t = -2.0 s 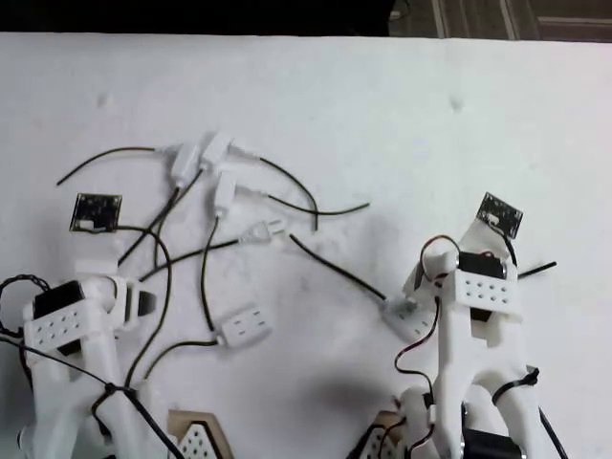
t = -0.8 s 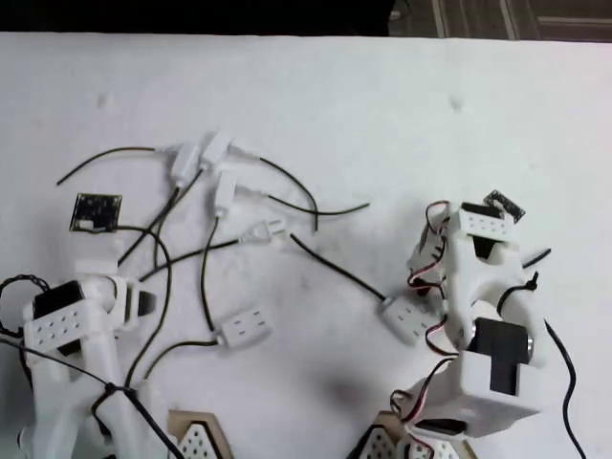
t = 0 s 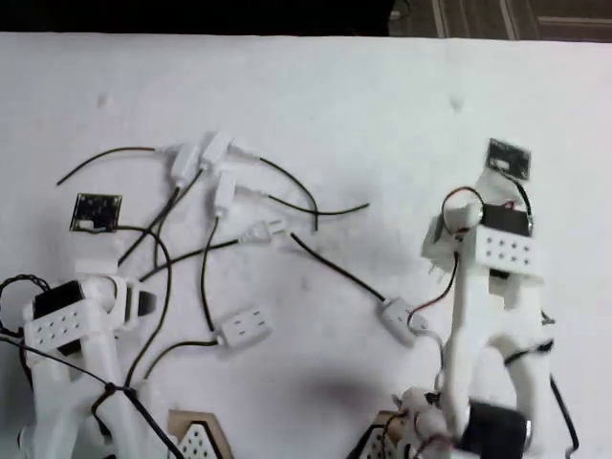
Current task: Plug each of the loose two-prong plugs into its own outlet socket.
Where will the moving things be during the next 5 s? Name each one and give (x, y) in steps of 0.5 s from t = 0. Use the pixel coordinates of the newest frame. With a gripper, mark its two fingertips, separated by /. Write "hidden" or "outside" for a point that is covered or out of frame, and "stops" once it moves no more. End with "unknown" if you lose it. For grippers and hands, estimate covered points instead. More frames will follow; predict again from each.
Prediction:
white two-prong plug with black cord: hidden hidden hidden hidden hidden hidden (329, 301) hidden (318, 299) (306, 278) (273, 280)
left gripper: (120, 320)/(134, 320) (120, 320)/(134, 320) (120, 320)/(134, 320) (120, 320)/(134, 320) (120, 320)/(134, 320) (120, 320)/(134, 320) (120, 320)/(134, 320) (120, 320)/(134, 320) (120, 320)/(134, 320) (120, 312)/(136, 311) (128, 264)/(167, 262)
right gripper: (457, 274)/(474, 281) (352, 296)/(367, 287) (320, 306)/(334, 295) (323, 307)/(336, 295) (321, 306)/(335, 294) (322, 304)/(337, 293) (324, 306)/(340, 294) (314, 315)/(329, 303) (314, 307)/(327, 294) (300, 284)/(315, 272) (260, 279)/(281, 266)

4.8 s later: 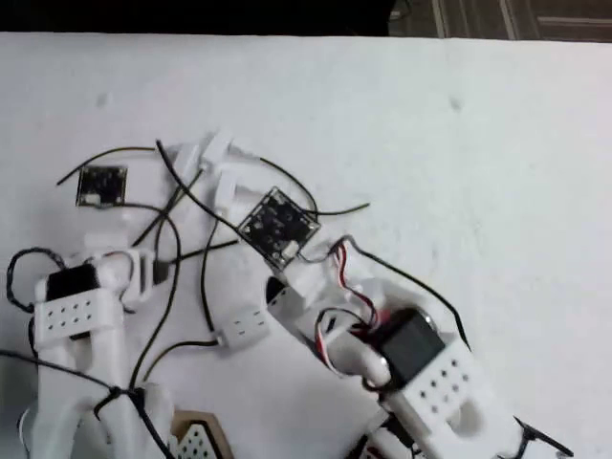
white two-prong plug with black cord: (281, 275) (261, 287) (253, 306) (264, 304) (263, 313) (260, 311) (258, 315) (250, 331) (258, 322) (262, 315) (266, 304)
white outlet socket with black cord: (244, 327) (244, 327) (244, 327) (244, 327) (244, 327) (243, 326) (244, 330) (246, 340) (259, 328) (262, 321) (262, 320)
left gripper: (120, 287)/(143, 285) (142, 229)/(203, 227) (208, 246)/(249, 269) (97, 240)/(149, 238) (97, 262)/(128, 256) (100, 266)/(124, 261) stops
right gripper: (272, 278)/(289, 267) (242, 281)/(270, 265) (242, 305)/(263, 293) (248, 295)/(274, 285) (251, 307)/(273, 301) (250, 310)/(270, 303) (249, 317)/(269, 310) (241, 333)/(260, 322) (251, 324)/(268, 313) (253, 316)/(271, 304) (255, 295)/(275, 284)

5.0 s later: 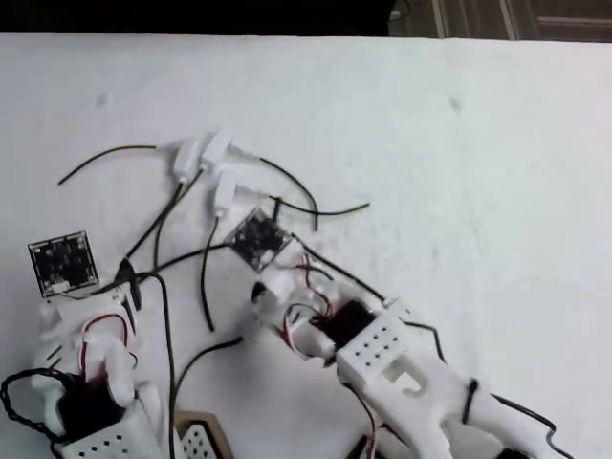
white two-prong plug with black cord: (266, 304) (268, 305) (267, 305) (268, 302) (270, 288) (266, 262) hidden (201, 209) (204, 210) hidden (203, 210)
white outlet socket with black cord: (262, 320) (262, 320) (262, 320) (262, 320) (253, 300) (243, 271) hidden (182, 217) (182, 217) hidden (180, 218)
left gripper: (102, 265)/(125, 258) (108, 264)/(133, 259) (171, 278)/(199, 284) (222, 292)/(252, 312) (237, 288)/(260, 305) (230, 265)/(252, 278) (170, 215)/(195, 223) (160, 201)/(186, 208) (153, 196)/(193, 207) (182, 229)/(226, 242) (142, 275)/(187, 273)
right gripper: (255, 295)/(275, 284) (276, 276)/(302, 261) (357, 263)/(401, 257) (400, 246)/(443, 259) (406, 245)/(448, 262) (406, 246)/(447, 262) (396, 250)/(438, 262) (394, 251)/(436, 262) (393, 252)/(433, 259) (388, 252)/(430, 253) (355, 256)/(396, 244)

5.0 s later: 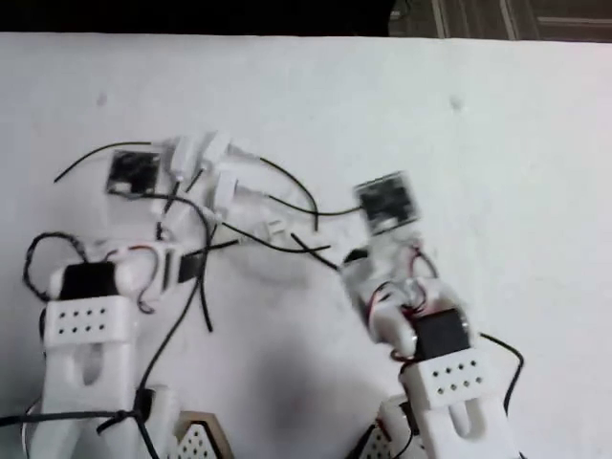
white two-prong plug with black cord: (261, 232) hidden hidden (251, 244) (263, 257) (282, 280) (299, 305) (301, 314) stops
left gripper: (142, 275)/(187, 273) (121, 308)/(152, 302) stops
right gripper: (355, 256)/(396, 244) (258, 274)/(287, 248) (225, 251)/(251, 227) (233, 246)/(260, 227) (250, 259)/(275, 242) (272, 284)/(293, 267) (288, 303)/(308, 287) (287, 314)/(304, 295) (287, 325)/(300, 303) stops

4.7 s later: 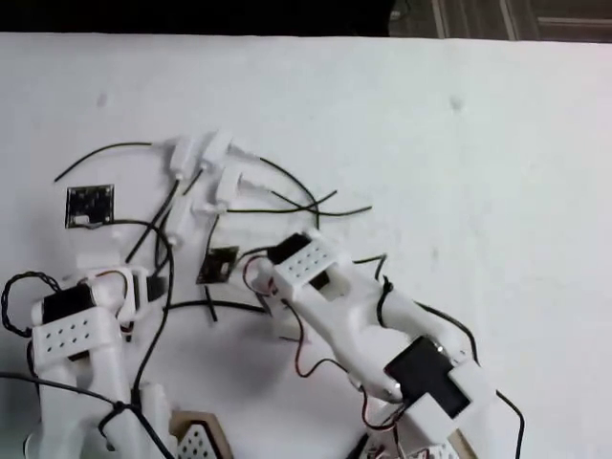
white two-prong plug with black cord: (204, 208) (204, 208) (204, 208) (202, 207) (199, 202) (196, 198) (193, 204) (201, 209) stops
white two-prong plug with black cord: (300, 315) (299, 315) (298, 315) (308, 307) (335, 287) (362, 268) (397, 242) (393, 263) (345, 286) (323, 308) (313, 316)
white socket with inserted plug: (230, 186) (230, 186) (230, 186) (232, 183) (234, 177) (237, 170) (237, 174) (234, 184) stops
right gripper: (289, 325)/(302, 305) (291, 324)/(303, 305) (293, 324)/(304, 306) (306, 316)/(316, 299) (333, 296)/(345, 281) (361, 277)/(374, 263) (390, 254)/(409, 242) (388, 273)/(405, 261) (343, 295)/(357, 280) (321, 316)/(334, 301) (309, 323)/(323, 309)

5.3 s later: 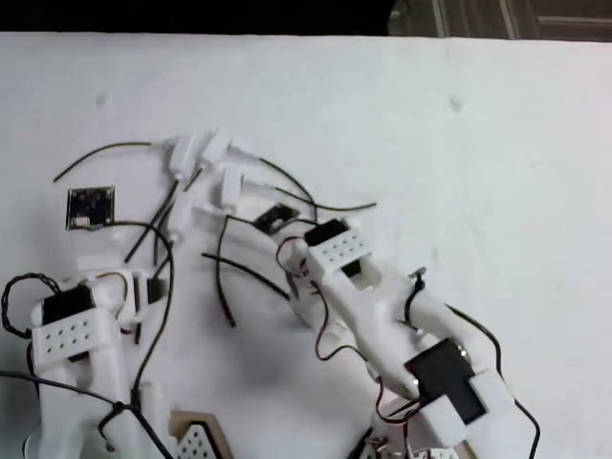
white two-prong plug with black cord: (310, 315) (308, 308) (310, 300) (320, 310) hidden hidden hidden hidden hidden hidden hidden
right gripper: (306, 321)/(319, 307) (303, 316)/(317, 301) (304, 308)/(320, 294) (312, 302)/(332, 286) (312, 313)/(333, 295) (308, 321)/(327, 303) (305, 322)/(323, 305) (303, 323)/(319, 306) (303, 325)/(318, 309) (306, 332)/(320, 317) (306, 345)/(320, 329)

